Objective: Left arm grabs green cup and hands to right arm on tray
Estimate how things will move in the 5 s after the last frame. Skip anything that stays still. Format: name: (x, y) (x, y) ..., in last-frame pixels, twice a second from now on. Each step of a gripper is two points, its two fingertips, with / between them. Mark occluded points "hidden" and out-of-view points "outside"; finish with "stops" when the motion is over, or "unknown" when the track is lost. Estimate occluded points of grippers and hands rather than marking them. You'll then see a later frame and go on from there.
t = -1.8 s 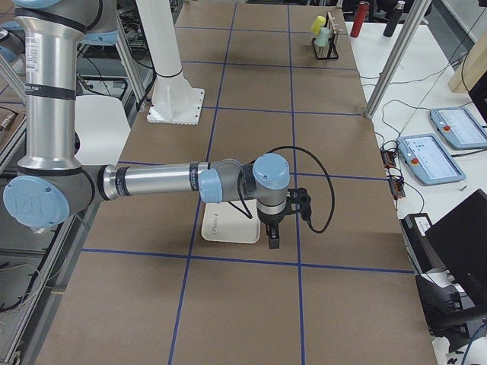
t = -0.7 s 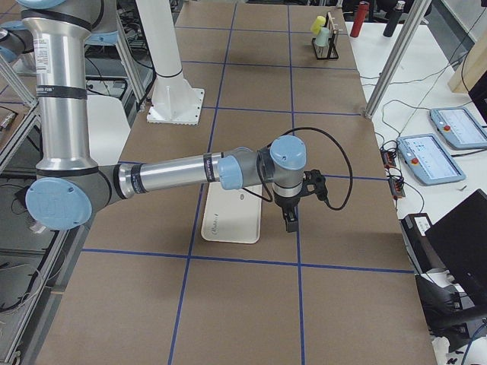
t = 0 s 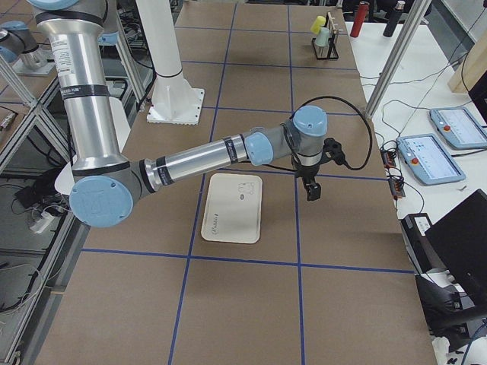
robot's left gripper: outside outside/(307, 1) (323, 12)/(322, 18) (324, 23)/(324, 30) (323, 26)/(323, 34) (322, 28)/(322, 37) (321, 30)/(321, 38) (321, 31)/(321, 38) (322, 30)/(322, 37) (322, 31)/(322, 37) (324, 27)/(324, 32)
robot's right gripper: (298, 178)/(310, 199) (306, 164)/(319, 183) (307, 153)/(319, 172) (307, 150)/(319, 168) stops

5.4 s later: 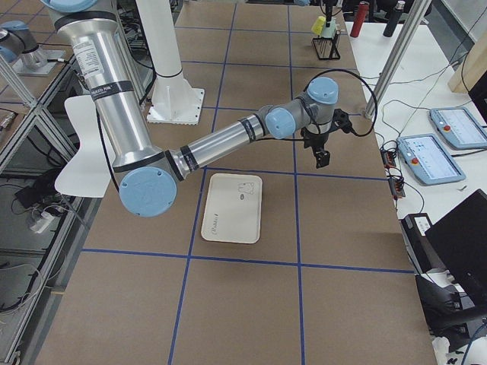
pale green cup: (329, 28) (328, 21) (326, 14) (325, 13) (324, 13) (319, 13) (307, 15) (287, 19) (269, 22) (265, 19) (260, 17)
robot's left gripper: (327, 22)/(327, 27) (326, 14)/(327, 17) (324, 8)/(324, 11) (325, 6)/(327, 8) (322, 8)/(326, 7) (312, 12)/(317, 8) (297, 15)/(302, 9) (277, 21)/(282, 15) (265, 21)/(270, 13) (259, 16)/(265, 5) (256, 17)/(263, 6)
robot's right gripper: (307, 148)/(319, 166) (307, 148)/(319, 166) (309, 144)/(320, 162) (310, 127)/(318, 146) (311, 105)/(315, 125) (307, 84)/(309, 107) (297, 63)/(297, 86) (281, 46)/(281, 69) (264, 35)/(265, 57) (255, 29)/(256, 49) (251, 25)/(252, 44)

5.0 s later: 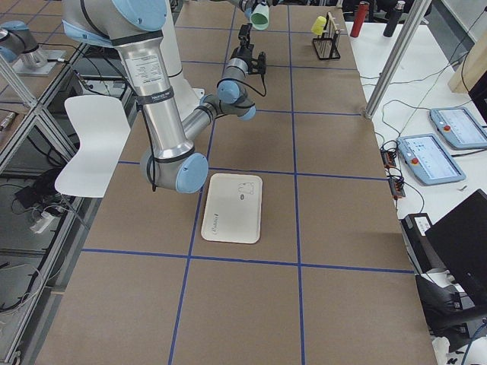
pale green cup: (260, 17) (257, 19) (255, 20) (252, 22) (250, 23) stops
robot's left gripper: (256, 17)/(262, 6) (253, 19)/(259, 8) (251, 21)/(258, 10) (247, 23)/(254, 13) (245, 25)/(251, 15) stops
robot's right gripper: (251, 25)/(252, 44) (252, 26)/(250, 44) (253, 19)/(247, 36) (257, 12)/(250, 30) (257, 12)/(250, 29) (256, 13)/(249, 30) (255, 13)/(249, 30) (253, 17)/(250, 27) (252, 17)/(249, 28) stops

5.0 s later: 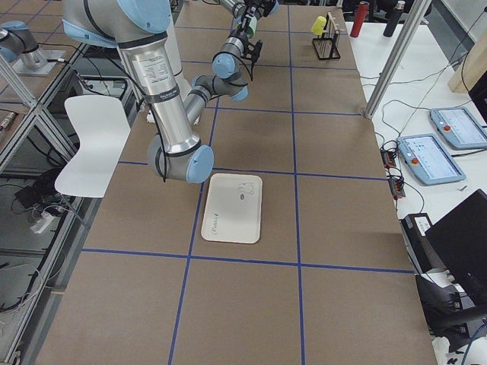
pale green cup: (247, 25) (247, 25) (247, 25) (249, 27) (257, 38) (272, 57) (286, 75) (293, 91) (299, 107) (294, 127) (288, 147)
robot's left gripper: (244, 27)/(250, 17) (244, 27)/(250, 17) (244, 27)/(251, 13) (245, 28)/(252, 12) (246, 30)/(252, 15) (255, 31)/(258, 17) (272, 23)/(271, 12) (284, 16)/(281, 10) (289, 6)/(283, 7) outside/(283, 4) outside/(278, 2)
robot's right gripper: (250, 18)/(248, 26) (249, 21)/(248, 24) (247, 22)/(247, 22) (248, 22)/(248, 23) (257, 33)/(257, 33) (272, 52)/(272, 53) (285, 67)/(285, 68) (293, 83)/(293, 84) (298, 99)/(298, 100) (299, 119)/(299, 119) (293, 140)/(293, 140)

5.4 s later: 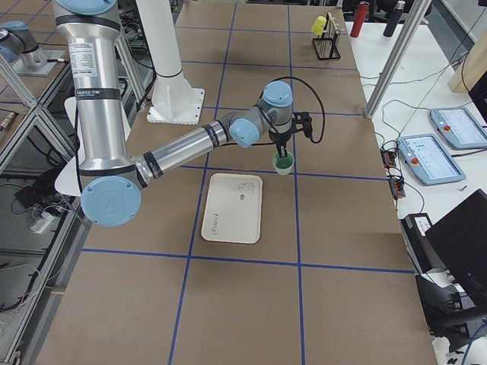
pale green cup: (283, 163) (267, 172) (251, 181) (244, 189) (239, 196) (238, 198) (238, 198) (239, 197) (239, 196) (239, 196) hidden
robot's right gripper: (281, 154)/(281, 154) (256, 162)/(256, 162) (248, 171)/(248, 171) (243, 178)/(243, 179) (237, 187)/(237, 187) (235, 190)/(235, 191) (236, 189)/(236, 189) (239, 183)/(240, 188) (243, 169)/(246, 184) (259, 167)/(265, 184) (277, 196)/(286, 216)

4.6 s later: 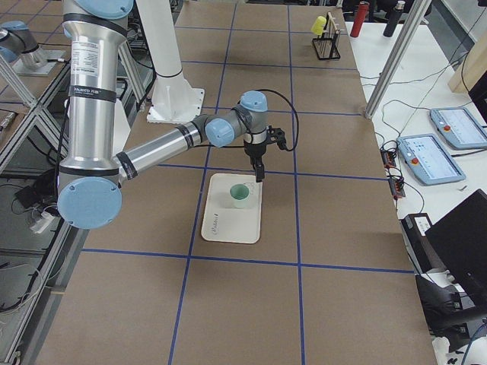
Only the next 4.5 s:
robot's right gripper: (263, 170)/(270, 187) (278, 206)/(288, 228) (273, 237)/(279, 263) (271, 239)/(276, 266) stops

